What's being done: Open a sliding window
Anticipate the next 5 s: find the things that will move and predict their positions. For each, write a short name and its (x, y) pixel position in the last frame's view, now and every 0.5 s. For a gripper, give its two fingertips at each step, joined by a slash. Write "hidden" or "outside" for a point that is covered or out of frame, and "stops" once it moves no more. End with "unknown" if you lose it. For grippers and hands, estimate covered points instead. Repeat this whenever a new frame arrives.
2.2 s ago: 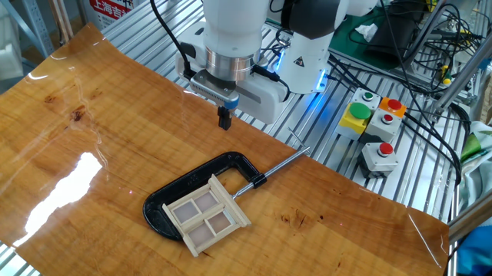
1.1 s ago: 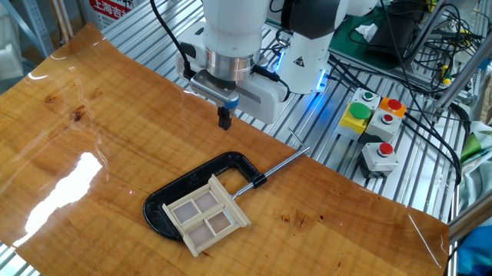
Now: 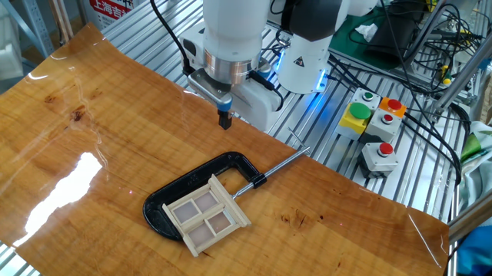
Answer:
gripper: (225, 126)/(225, 126) (224, 127)/(224, 127) (223, 128)/(223, 128) (222, 128)/(222, 128) (223, 129)/(223, 129) (227, 124)/(227, 124) (221, 124)/(221, 124) (206, 139)/(206, 139) (201, 146)/(201, 146) stops

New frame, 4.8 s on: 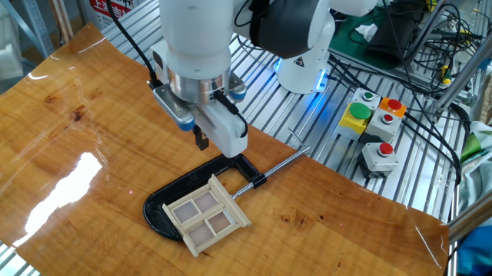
gripper: (202, 146)/(202, 146) (202, 146)/(202, 146) (196, 153)/(196, 153) (196, 164)/(196, 164) (195, 180)/(195, 180) (194, 194)/(194, 194) (193, 201)/(193, 201) (192, 206)/(192, 206) stops

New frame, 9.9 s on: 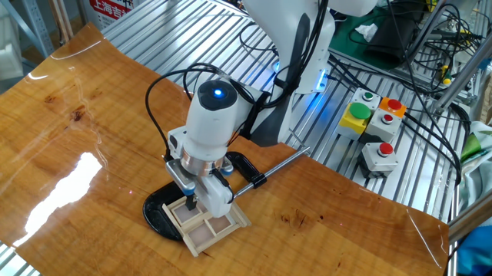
wood-framed sliding window pane: (185, 212) (185, 212) (185, 212) (187, 211) (191, 209) (195, 207) (200, 204) (202, 203) stops
gripper: (190, 207)/(190, 207) (189, 209)/(189, 209) (190, 209)/(190, 209) (192, 208)/(192, 208) (195, 206)/(195, 206) (202, 203)/(202, 203) (208, 200)/(208, 200) (211, 199)/(211, 199) (213, 197)/(213, 197) stops

